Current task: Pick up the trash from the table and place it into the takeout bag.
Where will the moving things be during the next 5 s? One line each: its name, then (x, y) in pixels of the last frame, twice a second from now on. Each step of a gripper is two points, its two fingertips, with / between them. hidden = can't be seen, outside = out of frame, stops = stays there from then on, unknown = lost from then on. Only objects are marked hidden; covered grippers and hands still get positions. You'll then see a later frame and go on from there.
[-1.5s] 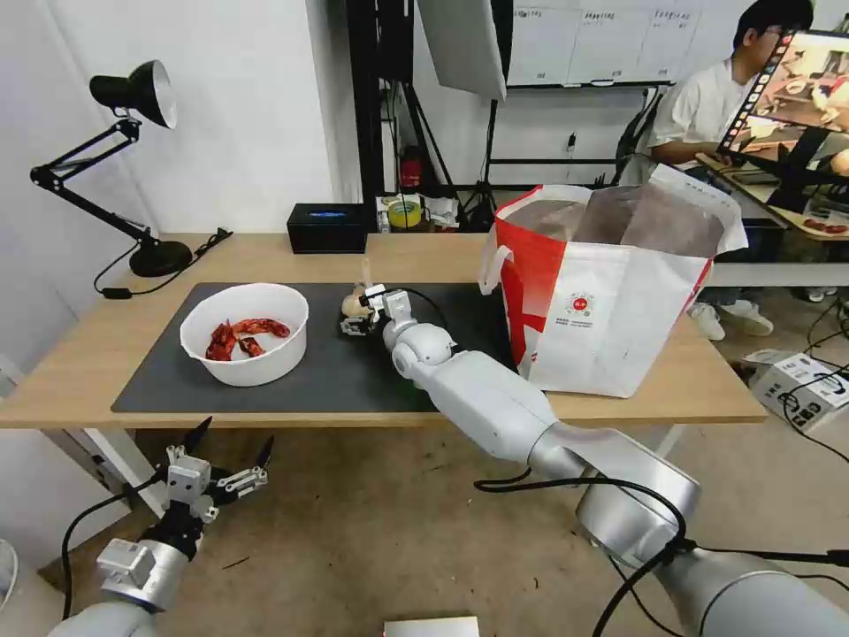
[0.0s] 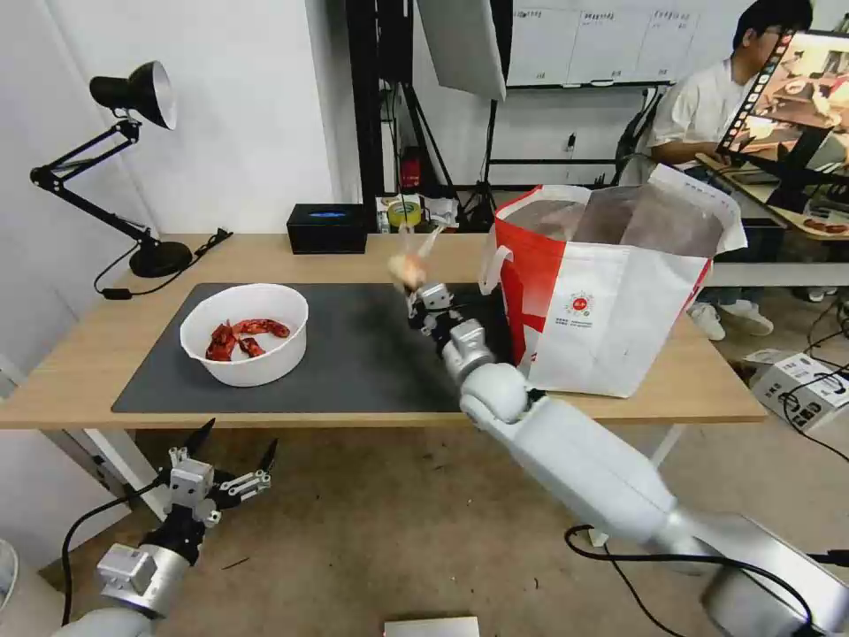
small plastic bag with beige food scraps: (409, 268) (470, 236) (531, 204) (593, 172) (585, 200) (576, 236) hidden hidden hidden hidden hidden
robot's right gripper: (407, 275)/(405, 276) (469, 183)/(465, 184) (560, 161)/(556, 162) (587, 185)/(575, 187) (600, 188)/(554, 196) (600, 200)/(538, 212) (581, 212)/(524, 208) (583, 195)/(522, 197) (561, 224)/(497, 242) (580, 310)/(517, 328) (588, 379)/(526, 395)

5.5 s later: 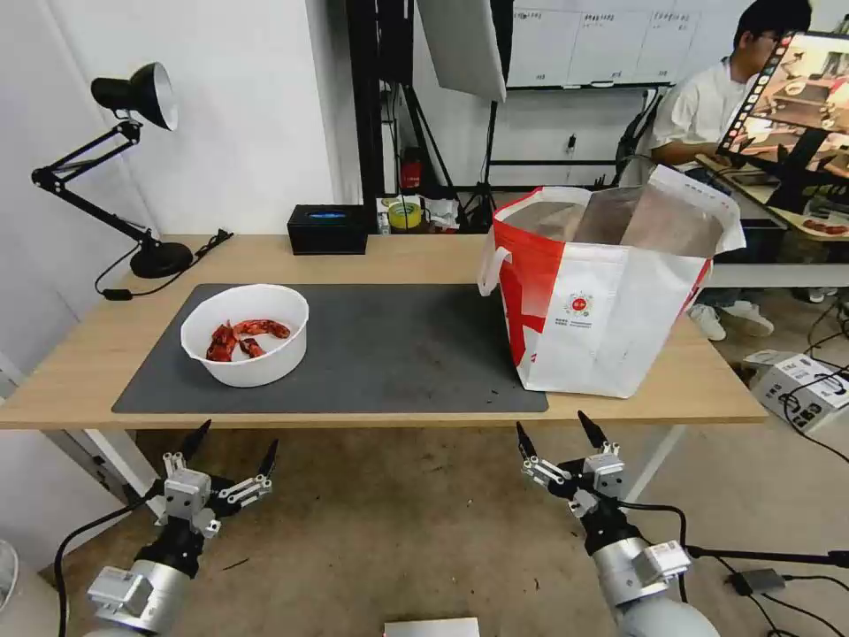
white plastic bowl with crayfish shells: (245, 334) (245, 334) (245, 334) (245, 334) (245, 334) (245, 334) (245, 334) (245, 334) (245, 334) (253, 324) (261, 314)
robot's left gripper: (210, 424)/(276, 441) (210, 426)/(276, 442) (196, 401)/(263, 417) (173, 312)/(240, 326) (131, 315)/(196, 317) (156, 338)/(210, 326) (159, 353)/(213, 337) (166, 358)/(220, 340) (180, 354)/(217, 342) (195, 351)/(202, 348) (209, 323)/(209, 323)

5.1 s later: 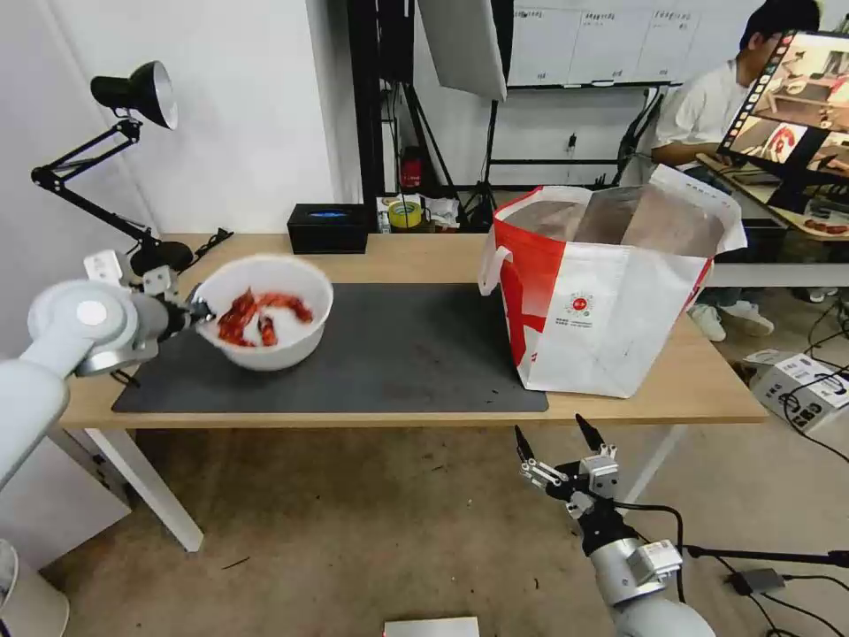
white plastic bowl with crayfish shells: (263, 312) (349, 242) (452, 161) (566, 135) (616, 130) (605, 171) (600, 243) hidden hidden hidden hidden
robot's left gripper: (218, 308)/(219, 308) (294, 238)/(294, 238) (381, 163)/(381, 163) (486, 132)/(487, 132) (539, 121)/(540, 121) (537, 149)/(537, 149) (544, 212)/(557, 215) (491, 205)/(538, 209) (428, 198)/(485, 202) (333, 249)/(384, 256) (260, 280)/(315, 289)

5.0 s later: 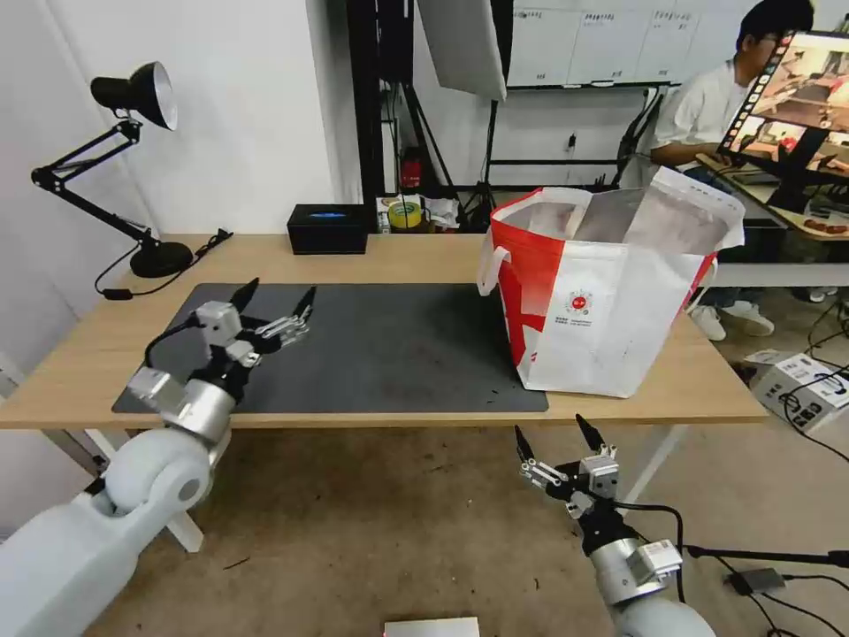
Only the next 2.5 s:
robot's left gripper: (260, 280)/(315, 289) (164, 345)/(230, 346) (129, 404)/(201, 401) (136, 432)/(205, 428) (143, 434)/(211, 430) (143, 433)/(211, 430)

